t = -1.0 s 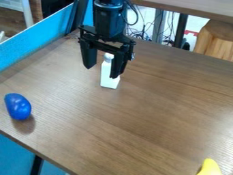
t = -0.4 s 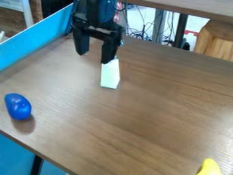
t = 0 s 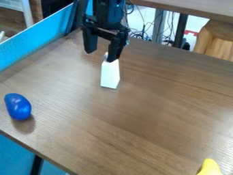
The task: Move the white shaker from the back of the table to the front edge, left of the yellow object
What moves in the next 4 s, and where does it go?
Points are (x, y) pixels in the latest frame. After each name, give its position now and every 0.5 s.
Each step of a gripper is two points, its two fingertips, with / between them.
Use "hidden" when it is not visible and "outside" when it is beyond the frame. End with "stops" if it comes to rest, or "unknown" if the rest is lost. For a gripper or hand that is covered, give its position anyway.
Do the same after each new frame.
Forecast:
white salt shaker: (110, 72) (108, 70) (106, 68) (119, 65) (154, 116) (159, 146) (150, 155) (139, 152) (139, 152)
black robot gripper: (90, 52)/(110, 61) (92, 56)/(109, 64) (93, 60)/(109, 67) (106, 59)/(122, 66) (141, 106)/(159, 118) (145, 134)/(164, 151) (135, 143)/(153, 163) (104, 111)/(129, 130) (57, 75)/(87, 90)

